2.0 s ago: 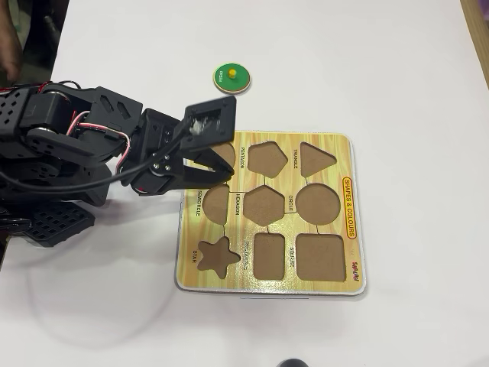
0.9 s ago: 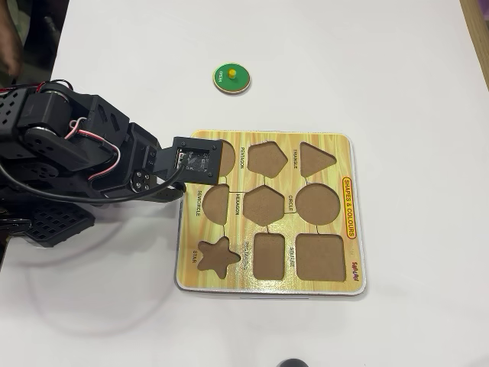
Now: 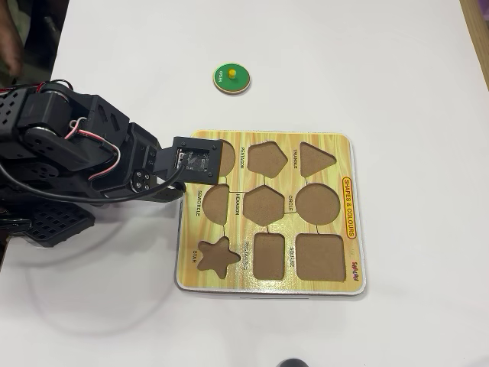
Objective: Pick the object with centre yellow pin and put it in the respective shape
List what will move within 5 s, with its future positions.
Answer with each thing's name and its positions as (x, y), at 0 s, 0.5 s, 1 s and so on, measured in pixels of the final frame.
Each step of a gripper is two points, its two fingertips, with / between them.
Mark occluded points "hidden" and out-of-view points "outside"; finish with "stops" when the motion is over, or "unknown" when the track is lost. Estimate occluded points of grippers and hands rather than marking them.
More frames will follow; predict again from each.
black robot gripper: (183, 194)/(184, 188) (173, 173)/(173, 168) (192, 118)/(191, 114) (202, 97)/(201, 94) (212, 77)/(211, 73) (219, 78)/(217, 74) (233, 78)/(227, 72) (244, 75)/(232, 67) (236, 72)/(224, 65) (228, 83)/(218, 73) (232, 89)/(222, 79)

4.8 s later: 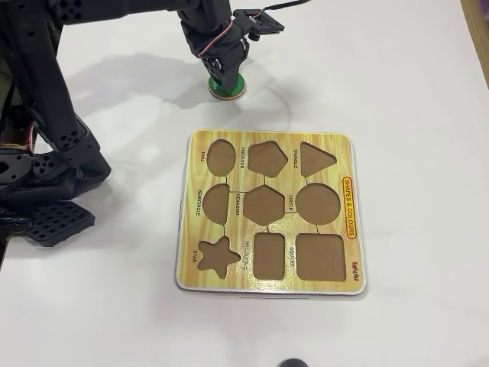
green disc with yellow pin: (226, 84) (230, 84) (231, 83) (231, 83) (231, 83) (238, 83) (268, 93) (271, 130) (278, 173) (309, 193) (312, 203)
black robot gripper: (228, 92)/(219, 80) (237, 85)/(226, 76) (241, 81)/(230, 73) (241, 84)/(230, 76) (238, 85)/(230, 78) (243, 80)/(237, 75) (271, 94)/(266, 88) (276, 132)/(270, 126) (282, 171)/(275, 164) (312, 190)/(305, 184) (314, 199)/(307, 193)

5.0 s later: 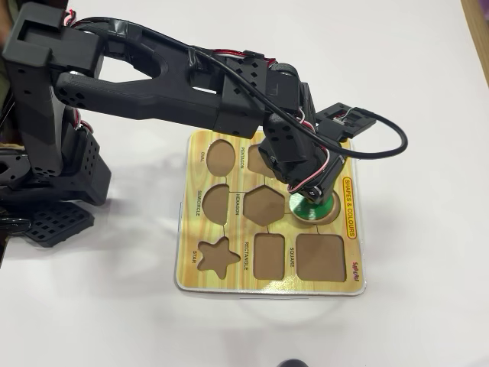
green disc with yellow pin: (312, 203) (317, 204) (322, 204) (325, 205) (320, 196) (318, 195) (313, 202) (314, 203) stops
black robot gripper: (314, 199)/(307, 193) (319, 200)/(312, 195) (324, 202)/(317, 196) (328, 206)/(321, 199) (323, 195)/(316, 189) (321, 194)/(314, 188) (316, 200)/(309, 194) (317, 202)/(311, 196) (321, 203)/(314, 197) stops

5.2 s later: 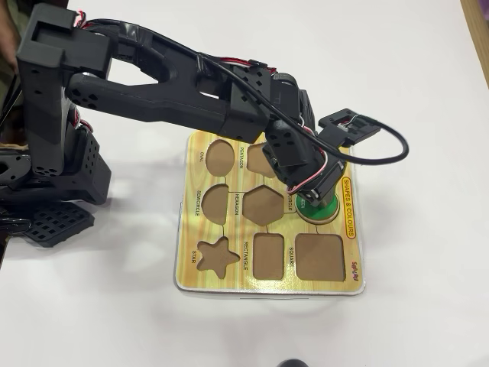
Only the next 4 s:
black robot gripper: (322, 206)/(313, 197) (326, 188)/(312, 170) (329, 169)/(312, 143) (332, 151)/(311, 115) (272, 164)/(264, 121) (232, 181)/(231, 134) (215, 209)/(217, 173) (182, 194)/(184, 191) (182, 196)/(184, 190)

